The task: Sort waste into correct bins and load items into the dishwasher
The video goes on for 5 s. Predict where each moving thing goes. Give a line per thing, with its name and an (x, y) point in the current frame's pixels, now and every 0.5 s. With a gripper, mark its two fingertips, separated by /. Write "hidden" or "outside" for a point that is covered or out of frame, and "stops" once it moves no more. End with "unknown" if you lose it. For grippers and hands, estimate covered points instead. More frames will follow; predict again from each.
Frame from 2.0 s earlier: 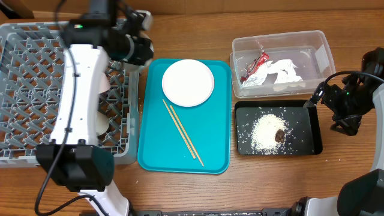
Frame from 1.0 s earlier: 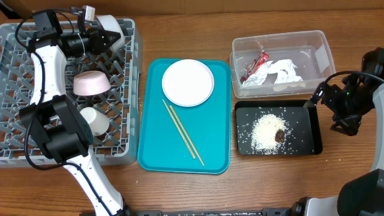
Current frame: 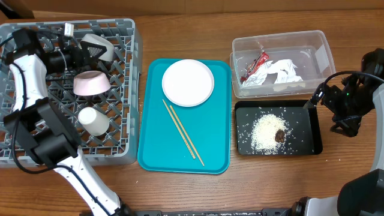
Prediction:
wooden chopstick: (179, 129) (179, 129) (179, 129) (179, 129) (179, 129) (179, 129) (167, 134) (164, 135) (165, 132) (150, 116) (120, 91)
robot's left gripper: (96, 53)/(106, 48) (77, 62)/(91, 53) (88, 91)/(114, 73) (121, 111)/(154, 103) (147, 125)/(177, 117) (157, 136)/(181, 131) (162, 141)/(174, 139) (164, 142)/(170, 141) (166, 143)/(167, 143) (157, 122)/(157, 122) (116, 94)/(116, 94)

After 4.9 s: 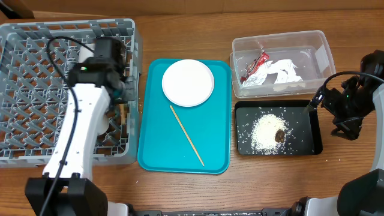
wooden chopstick: (187, 136) (187, 136) (187, 136) (187, 136) (175, 128) (156, 114) (137, 101) hidden hidden hidden hidden
pale pink round plate: (188, 83) (188, 83) (188, 83) (188, 83) (189, 83) (192, 85) (195, 86) (195, 86) (195, 86) (196, 86) (196, 89)
robot's left gripper: (121, 96)/(121, 96) (110, 98)/(129, 97) (163, 108)/(180, 107) (174, 129)/(190, 128) (178, 135)/(184, 134) (176, 136)/(176, 136) (138, 94)/(138, 94) (110, 81)/(122, 80) (148, 83)/(164, 85) (198, 99)/(211, 111) (196, 115)/(201, 120)

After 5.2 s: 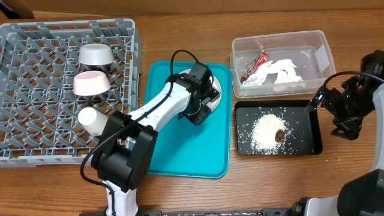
pale pink round plate: (196, 91) (186, 91) (174, 94) (174, 87) (159, 73) (138, 66) (131, 68) (129, 72) (127, 77) (125, 80) (125, 80)
robot's left gripper: (195, 114)/(201, 119) (193, 114)/(196, 117) (194, 114)/(194, 114) (194, 100)/(194, 100) (184, 75)/(184, 75) (151, 60)/(151, 60) (139, 62)/(139, 62) (120, 67)/(134, 60) (94, 75)/(122, 67) (78, 108)/(110, 94) (97, 106)/(130, 99)
robot's right gripper: (304, 112)/(331, 132) (304, 112)/(331, 132) (304, 112)/(331, 132) (304, 112)/(331, 132) (304, 112)/(331, 132) (304, 112)/(331, 132) (304, 112)/(331, 132) (304, 112)/(331, 132) (299, 104)/(326, 122) (254, 82)/(282, 88) (265, 91)/(295, 98)

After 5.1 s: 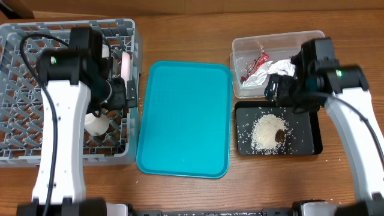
robot's left gripper: (101, 109)/(135, 103) (96, 138)/(132, 134) (92, 145)/(129, 141) (92, 145)/(129, 141) (92, 145)/(129, 141) (93, 145)/(129, 141) (93, 145)/(129, 141) (93, 145)/(129, 141) (93, 145)/(129, 141) (93, 145)/(129, 141) (92, 150)/(129, 146)
robot's right gripper: (266, 94)/(296, 100) (274, 116)/(305, 120) (279, 119)/(311, 123) (275, 120)/(307, 124) (285, 122)/(318, 126) (281, 121)/(313, 119) (276, 121)/(306, 117) (274, 124)/(305, 120) stops

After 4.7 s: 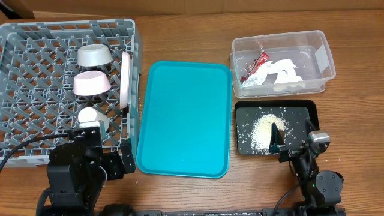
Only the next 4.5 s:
robot's left gripper: (93, 145)/(129, 141) (97, 156)/(132, 152) (110, 134)/(143, 134) (109, 119)/(143, 122) (118, 125)/(150, 129) stops

